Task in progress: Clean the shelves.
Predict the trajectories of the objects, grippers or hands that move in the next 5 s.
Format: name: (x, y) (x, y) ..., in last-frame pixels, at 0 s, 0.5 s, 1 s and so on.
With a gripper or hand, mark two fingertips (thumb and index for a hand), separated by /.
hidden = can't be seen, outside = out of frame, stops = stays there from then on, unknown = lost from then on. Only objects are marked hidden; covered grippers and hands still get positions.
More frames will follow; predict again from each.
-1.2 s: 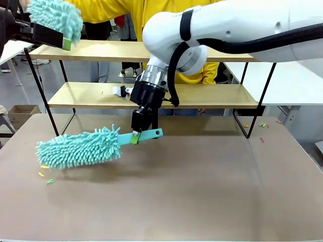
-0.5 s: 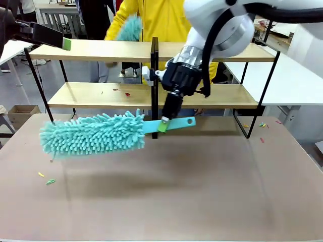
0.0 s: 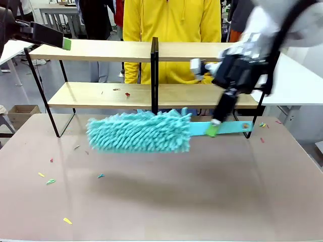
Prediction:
turquoise microfiber duster with flat handle: (161, 131) (241, 76) hidden hidden hidden hidden hidden hidden (264, 155) (248, 185) (242, 175)
fluffy teal duster: (144, 109) hidden hidden (142, 65) (135, 69) (118, 74) (96, 78) (103, 79) (128, 79) (145, 109) hidden
small red scrap: (128, 94) (128, 94) (128, 94) (128, 94) (127, 94) (116, 96) (80, 128) (45, 173) stops
thin red scrap: (117, 90) (117, 90) (117, 90) (117, 90) (117, 90) (117, 90) hidden (55, 155) stops
thin yellow scrap: (102, 92) (102, 92) (102, 92) (102, 92) (102, 92) (102, 92) hidden (23, 205) (23, 212) stops
hand on the left: outside (141, 111)/(136, 114) (137, 79)/(132, 83) (134, 47)/(128, 51) (134, 44)/(128, 48) (117, 47)/(111, 51) (88, 52)/(82, 56) (94, 62)/(88, 66) (112, 65)/(107, 70) outside (140, 111)/(135, 115)
hand on the right: (197, 110)/(199, 114) (201, 111)/(204, 115) (202, 111)/(205, 114) (204, 110)/(205, 113) (202, 110)/(204, 113) (200, 110)/(202, 113) (198, 110)/(200, 113) (198, 110)/(200, 113) outside (201, 110)/(204, 114) (203, 111)/(207, 115)
robot's left gripper: (70, 46)/(40, 38) (70, 46)/(40, 38) (70, 46)/(40, 38) (70, 46)/(40, 38) (70, 46)/(40, 38) (70, 46)/(40, 38) (70, 46)/(40, 38) (85, 69)/(60, 63) (57, 117)/(48, 127) (61, 127)/(57, 148) (63, 129)/(58, 149)
robot's right gripper: (206, 136)/(205, 135) (297, 98)/(297, 96) outside outside outside outside outside outside outside (311, 201)/(312, 201) (284, 190)/(283, 190)

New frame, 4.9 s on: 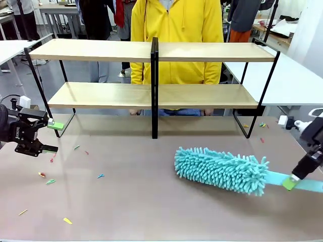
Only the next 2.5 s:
turquoise microfiber duster with flat handle: (242, 174) (239, 178) (236, 182) (234, 185) stops
robot's right gripper: (287, 187)/(287, 187) (282, 189)/(281, 188) (303, 153)/(294, 148) outside outside/(320, 119) outside/(320, 120)

